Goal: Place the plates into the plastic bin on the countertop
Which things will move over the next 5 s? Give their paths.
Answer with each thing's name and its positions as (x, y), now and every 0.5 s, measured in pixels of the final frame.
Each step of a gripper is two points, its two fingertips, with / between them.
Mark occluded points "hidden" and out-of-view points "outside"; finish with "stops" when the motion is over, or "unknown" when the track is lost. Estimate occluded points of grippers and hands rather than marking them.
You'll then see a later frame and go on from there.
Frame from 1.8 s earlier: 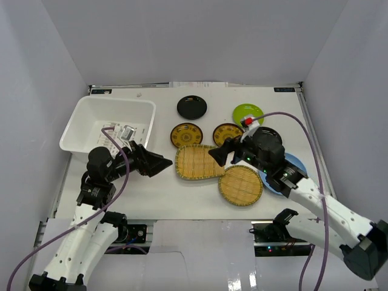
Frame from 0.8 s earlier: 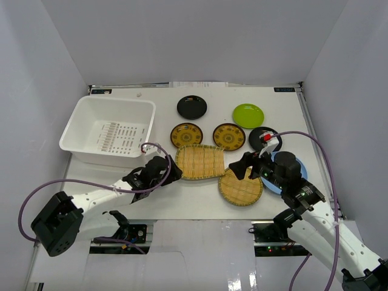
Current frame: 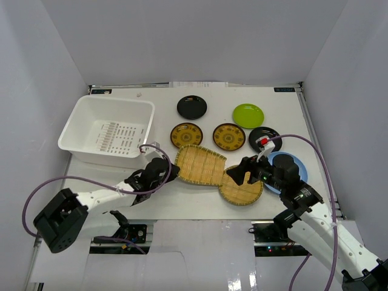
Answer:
oblong woven bamboo tray: (200, 166) (171, 123) (139, 108) (122, 115) (116, 118) (111, 117) (115, 134) (118, 143) stops
round woven bamboo plate: (241, 186) (241, 186) (241, 186) (241, 186) (241, 186) (241, 186) (241, 186) (241, 186) (241, 186) (242, 185) (229, 171)
robot's left gripper: (178, 168)/(178, 167) (171, 139)/(172, 139) (106, 117)/(106, 117) (100, 127)/(100, 127) (97, 134)/(97, 134) (92, 136)/(92, 135) (92, 140)/(99, 124) (126, 118)/(138, 108) (204, 177)/(219, 178) (220, 176)/(230, 176) (220, 174)/(220, 174)
robot's right gripper: (227, 171)/(240, 165) (229, 166)/(242, 160) (229, 168)/(242, 162) (225, 172)/(238, 166) (224, 172)/(237, 166) (224, 172)/(237, 166) (223, 171)/(236, 165) (223, 163)/(229, 161) (243, 138)/(246, 137) (249, 139)/(254, 138) (241, 148)/(251, 147)

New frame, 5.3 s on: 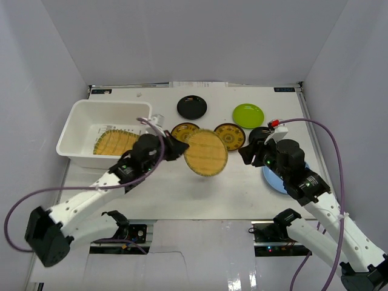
round woven bamboo plate: (206, 153) (128, 111) (117, 133) (118, 141) stops
light blue plate: (287, 173) (287, 173) (287, 173) (287, 173) (287, 173) (288, 174) (277, 169) (210, 130) (137, 108) (108, 126) (109, 137)
robot's left gripper: (188, 145)/(188, 145) (96, 114)/(96, 114) (101, 136)/(105, 130) (109, 123)/(121, 111) (167, 152)/(176, 163) (170, 160)/(178, 175) (168, 160)/(178, 171) (134, 122)/(150, 133) (74, 123)/(90, 137) (94, 118)/(112, 126) (107, 112)/(124, 116)
robot's right gripper: (239, 149)/(249, 148) (234, 156)/(243, 154) (233, 163)/(242, 161) (236, 162)/(247, 162) (257, 161)/(271, 165) (263, 175)/(269, 176) (265, 166)/(265, 166) (180, 126)/(180, 126) (112, 124)/(112, 124) (103, 151)/(108, 140) (123, 139)/(132, 128)

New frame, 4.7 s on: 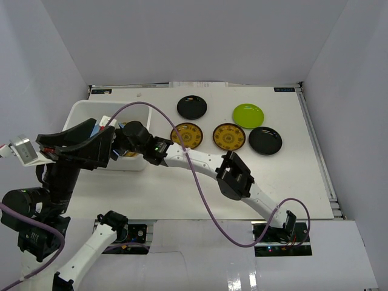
yellow patterned plate: (186, 136) (186, 136) (186, 136) (186, 136) (186, 136) (187, 136) (191, 136) (190, 130) (152, 113) (110, 116) (113, 139)
black plate: (265, 141) (265, 141) (265, 141) (265, 141) (265, 140) (265, 138) (267, 135) (266, 128) (245, 127) (206, 132) (167, 133)
robot's left gripper: (95, 116)/(112, 123) (145, 117)/(158, 117) (185, 147)/(198, 144) (182, 151)/(196, 146) (181, 154)/(193, 146) (179, 150)/(189, 141) (179, 145)/(179, 145) (176, 144)/(176, 144) (151, 120)/(151, 120) (96, 128)/(96, 128) (99, 140)/(109, 125)
robot's right gripper: (101, 149)/(107, 136) (197, 114)/(202, 113) (286, 148)/(292, 155) (274, 152)/(277, 158) (273, 148)/(274, 151) (273, 150)/(273, 150) (278, 147)/(278, 147) (275, 142)/(275, 142) (270, 132)/(270, 132) (223, 134)/(223, 134) (181, 130)/(181, 130)

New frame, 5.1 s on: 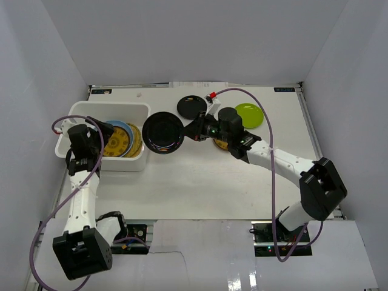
black plate: (163, 133) (153, 130) (150, 129) (134, 125) (117, 122) (111, 135) (113, 144) stops
yellow patterned plate: (229, 137) (229, 137) (229, 137) (229, 137) (229, 137) (229, 137) (228, 137) (222, 135) (213, 139) (179, 119) (127, 118)
robot's left gripper: (100, 140)/(110, 125) (125, 135)/(133, 129) (132, 136)/(135, 134) (130, 134)/(130, 134) (106, 132)/(106, 132) (98, 145)/(103, 137) (106, 136)/(118, 123) (177, 133)/(193, 135) (190, 141)/(197, 142) (178, 131)/(178, 131) (107, 123)/(107, 123)
robot's right gripper: (181, 130)/(181, 130) (169, 125)/(169, 125) (167, 128)/(167, 128) (163, 128)/(168, 128) (223, 126)/(229, 128) (246, 144)/(253, 148) (241, 142)/(242, 142) (240, 140)/(240, 140) (227, 140)/(227, 140) (223, 142)/(229, 143) (223, 134)/(230, 137)

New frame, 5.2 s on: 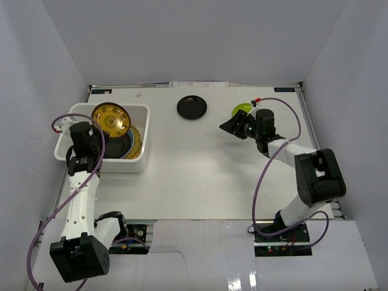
yellow patterned plate: (111, 119) (112, 137) (112, 144) (112, 146) (112, 146) (112, 146) (112, 146) (112, 146) (112, 146) hidden hidden
black plate: (192, 107) (191, 107) (189, 107) (194, 111) (193, 132) (192, 136) (170, 132) (120, 126) (111, 132) (111, 143) (112, 144)
green plate: (248, 116) (248, 116) (248, 116) (248, 116) (248, 116) (248, 116) (248, 116) (248, 116) (247, 116) (242, 119) (220, 125)
robot's left gripper: (104, 132)/(104, 132) (97, 143)/(109, 128) (109, 127)/(122, 116) (148, 115)/(161, 113) (165, 124)/(177, 121) (179, 134)/(180, 134) (164, 125)/(164, 125) (97, 124)/(98, 124) (97, 139)/(104, 127) (96, 122)/(108, 108) (150, 119)/(162, 116)
robot's right gripper: (220, 126)/(227, 129) (210, 111)/(218, 116) (202, 106)/(205, 108) (207, 114)/(207, 114) (208, 127)/(208, 127) (208, 130)/(208, 130) (211, 127)/(216, 129) (249, 122)/(257, 130) (257, 117)/(265, 124) (257, 120)/(257, 120) (233, 123)/(233, 123)

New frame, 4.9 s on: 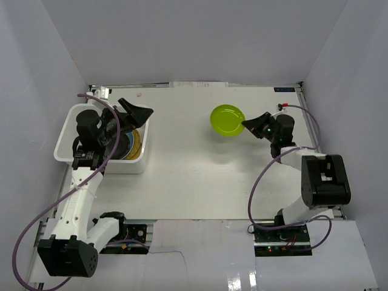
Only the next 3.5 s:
green plate: (227, 120) (196, 138) (190, 139) (137, 109) (111, 127) (110, 138) (111, 143) (111, 143)
robot's left gripper: (140, 114)/(152, 110) (174, 141)/(185, 140) (180, 142)/(181, 142) (125, 116)/(126, 115) (104, 135)/(105, 134) (100, 138)/(111, 123) (114, 129)/(125, 119) (145, 128)/(156, 134)
robot's right gripper: (243, 122)/(243, 122) (212, 133)/(212, 133) (209, 137)/(213, 138) (211, 140)/(218, 139) (211, 151)/(217, 150) (212, 152)/(219, 151) (219, 151)/(228, 148) (247, 136)/(263, 131)

